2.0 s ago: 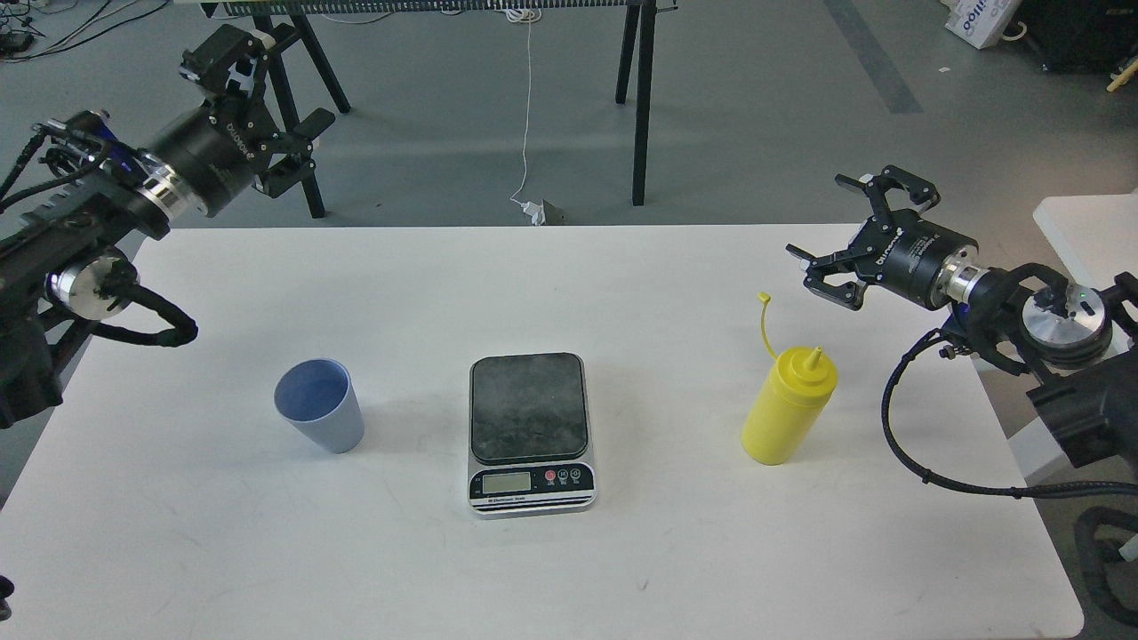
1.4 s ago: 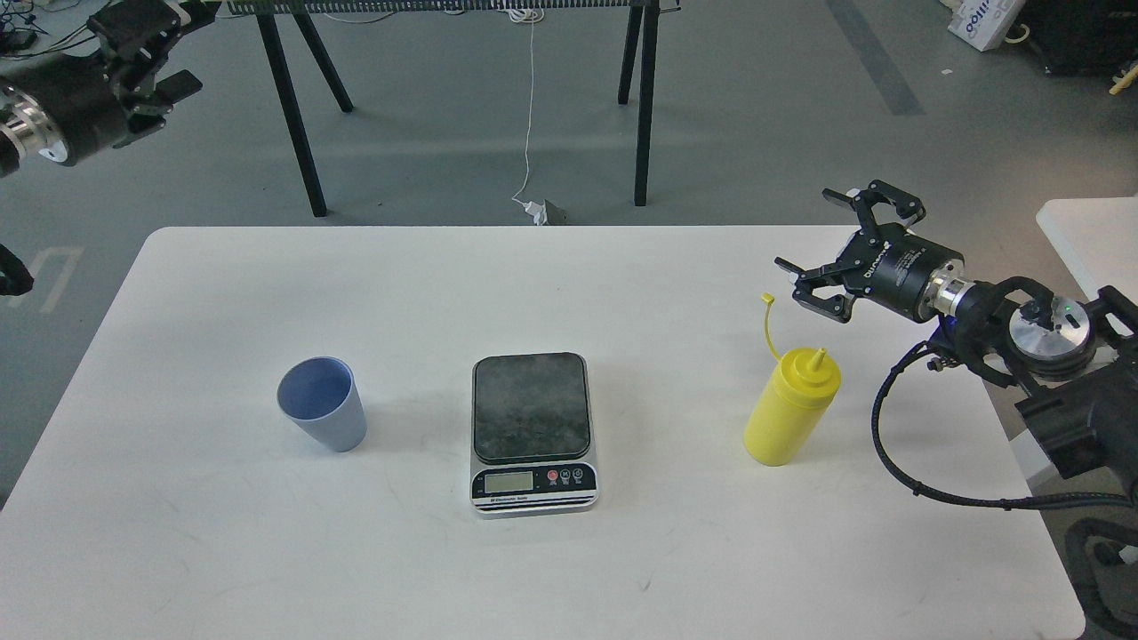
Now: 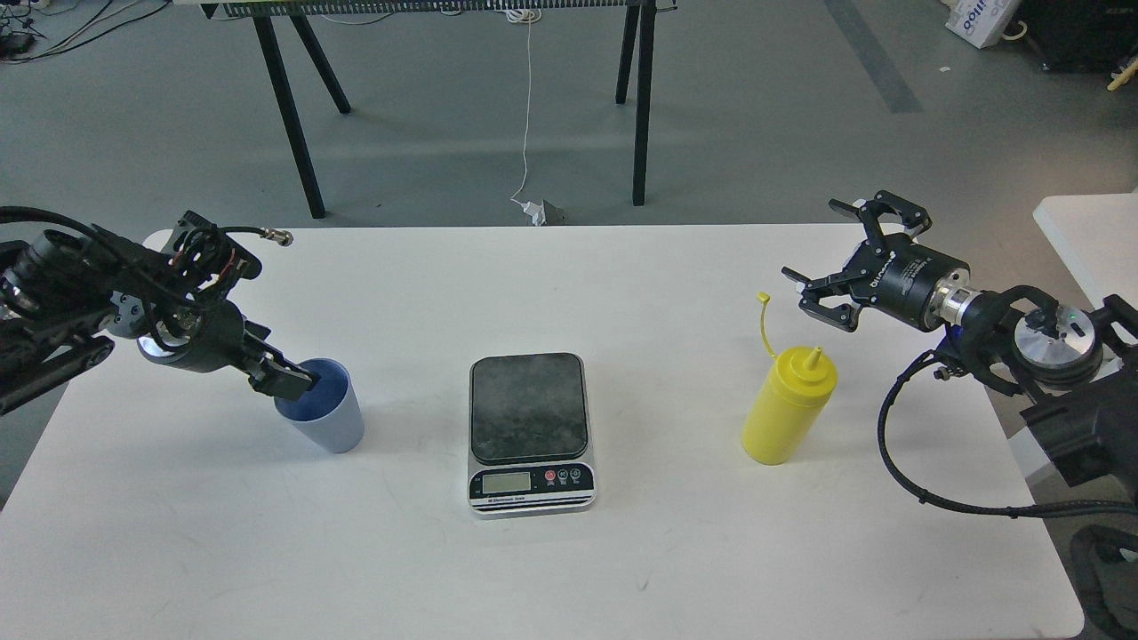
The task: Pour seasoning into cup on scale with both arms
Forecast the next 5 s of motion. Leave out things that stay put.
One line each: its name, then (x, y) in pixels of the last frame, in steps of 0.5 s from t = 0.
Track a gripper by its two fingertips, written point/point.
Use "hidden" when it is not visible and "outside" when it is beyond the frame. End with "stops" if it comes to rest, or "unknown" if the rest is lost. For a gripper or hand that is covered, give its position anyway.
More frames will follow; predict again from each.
blue plastic cup: (320, 405) (324, 405) (329, 398) (338, 361) (484, 329) (505, 380) (509, 393) (522, 388) stops
robot's left gripper: (316, 386)/(272, 342) (324, 412)/(292, 380) (312, 395)/(309, 392) (323, 352)/(321, 351) (474, 322)/(472, 320) (494, 366)/(491, 362) (506, 391)/(481, 363) (512, 321)/(469, 289) (424, 83)/(397, 131) (356, 88)/(351, 149) (350, 87)/(345, 149)
robot's right gripper: (834, 203)/(790, 264) (837, 212)/(793, 271) (838, 219)/(795, 279) (838, 222)/(795, 281) (839, 227)/(796, 286) (842, 226)/(799, 285) (848, 229)/(804, 288) (842, 228)/(799, 287) (1055, 47)/(969, 111) (986, 385)/(925, 404) (867, 438)/(812, 461)

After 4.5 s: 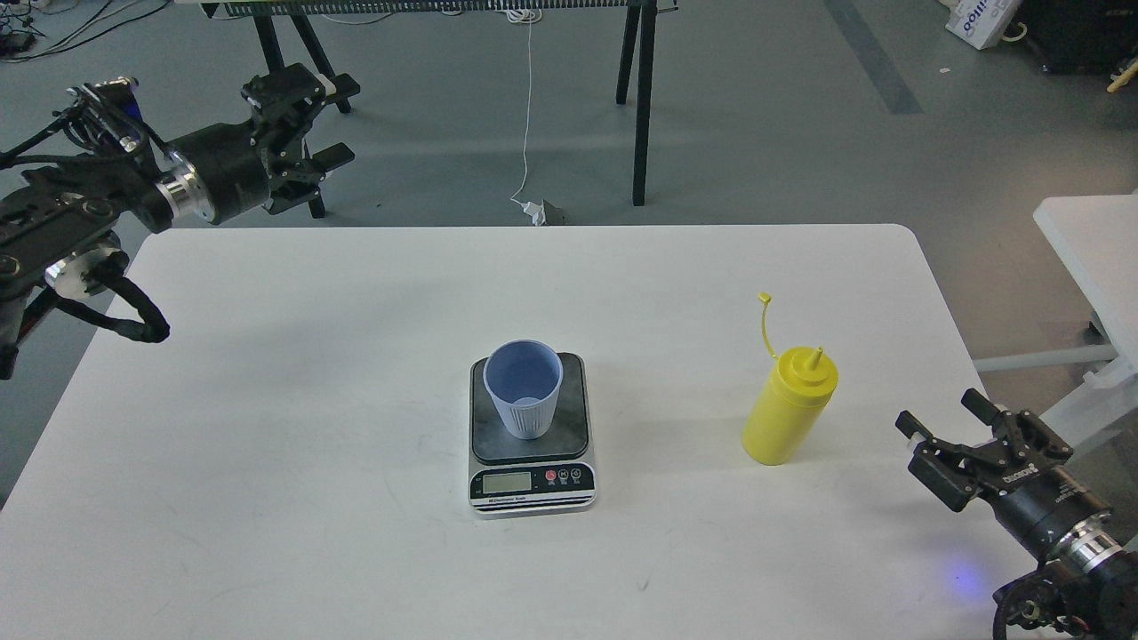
yellow squeeze bottle: (789, 405) (789, 405) (789, 405) (779, 375) (726, 219) (612, 181) (594, 203) (581, 249) (574, 264) (569, 262) (563, 245)
robot's left gripper: (355, 88)/(350, 150) (349, 87)/(345, 149) (347, 93)/(343, 155) (346, 110)/(341, 171) (329, 109)/(325, 170) (324, 102)/(321, 164) (314, 102)/(311, 166) (319, 106)/(316, 169) (315, 109)/(312, 172) stops
robot's right gripper: (972, 392)/(911, 411) (863, 436)/(808, 460) (829, 417)/(776, 445) (770, 404)/(756, 411) (719, 248)/(717, 250) (615, 149)/(615, 151) (611, 177)/(612, 179) (591, 223)/(593, 225) (583, 238)/(585, 240) (576, 235)/(578, 237) (571, 223)/(573, 225)

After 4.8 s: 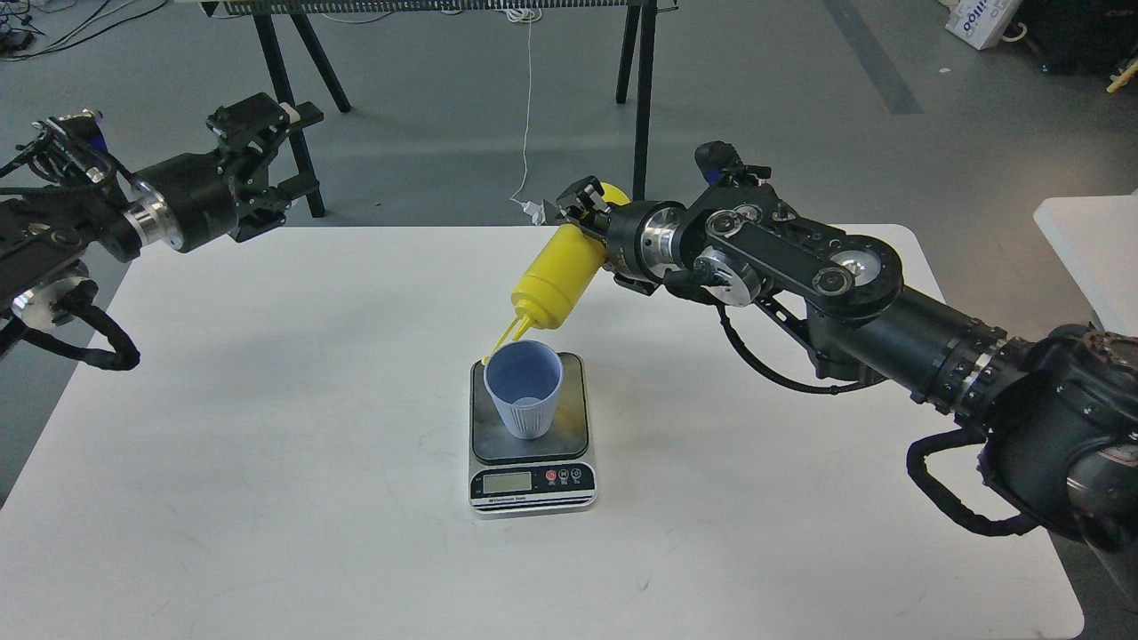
yellow squeeze bottle: (565, 261) (559, 217) (553, 173) (720, 132) (826, 282) (804, 383) (792, 392) stops
robot's left gripper: (319, 116)/(316, 178) (319, 117)/(316, 179) (319, 123)/(316, 185) (312, 122)/(308, 184) (320, 126)/(315, 187) (308, 126)/(304, 187) (308, 126)/(304, 188) (309, 127)/(304, 188) (310, 127)/(306, 188) (304, 132)/(301, 194) (264, 135)/(272, 200)
robot's right gripper: (573, 229)/(574, 231) (573, 228)/(575, 230) (573, 182)/(574, 184) (682, 71)/(680, 74) (836, 325)/(831, 327) (802, 374)/(779, 385) (802, 382)/(747, 412) (829, 397)/(772, 427) (839, 432)/(783, 466) (958, 326)/(894, 376) (911, 170)/(852, 229)

